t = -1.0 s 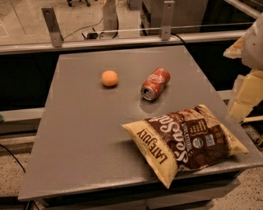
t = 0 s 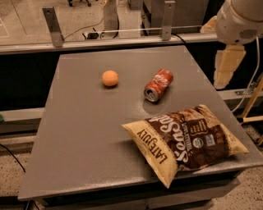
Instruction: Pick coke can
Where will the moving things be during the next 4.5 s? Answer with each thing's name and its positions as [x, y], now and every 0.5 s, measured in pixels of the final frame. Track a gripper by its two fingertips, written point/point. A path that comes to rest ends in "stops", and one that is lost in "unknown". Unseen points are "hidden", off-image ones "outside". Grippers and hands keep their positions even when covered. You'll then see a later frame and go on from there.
red coke can: [159, 85] [158, 85] [158, 85] [158, 85] [157, 85] [160, 85] [169, 87] [169, 84] [168, 75] [166, 63]
robot gripper: [201, 31]/[219, 88] [183, 35]/[209, 85] [166, 40]/[198, 82] [153, 47]/[192, 82] [148, 62]/[194, 87] [146, 77]/[192, 93] [151, 94]/[183, 101] [155, 91]/[179, 98] [151, 80]/[178, 88] [147, 69]/[174, 78]

